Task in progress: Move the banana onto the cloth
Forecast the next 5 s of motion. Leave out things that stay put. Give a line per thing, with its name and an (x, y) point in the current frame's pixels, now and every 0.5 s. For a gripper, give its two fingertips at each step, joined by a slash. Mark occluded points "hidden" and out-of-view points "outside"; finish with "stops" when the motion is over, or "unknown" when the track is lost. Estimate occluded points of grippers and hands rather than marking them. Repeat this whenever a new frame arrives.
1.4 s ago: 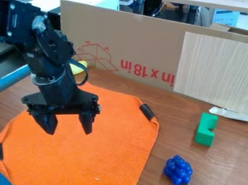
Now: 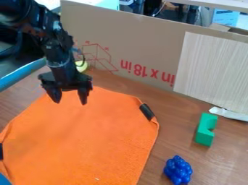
yellow toy banana: (72, 69) (72, 69) (72, 69) (72, 69) (71, 68) (67, 68) (67, 70) (66, 70) (80, 79) (75, 87) (75, 95)
black robot gripper: (57, 103)/(84, 104) (49, 79)/(72, 84) (48, 69)/(69, 73) (52, 63)/(72, 66) (56, 65)/(75, 67) (59, 67)/(78, 70) (62, 71)/(77, 73) (62, 70)/(77, 72) (77, 75)/(94, 80) (69, 86)/(87, 88) (68, 98)/(86, 95)

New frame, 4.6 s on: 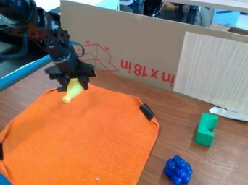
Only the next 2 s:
yellow toy banana: (74, 89) (75, 97) (75, 103) (76, 105) (78, 103)
black robot gripper: (67, 88)/(86, 90) (68, 100)/(86, 96) (69, 108)/(85, 103) (69, 109)/(87, 103) (68, 105)/(90, 98)

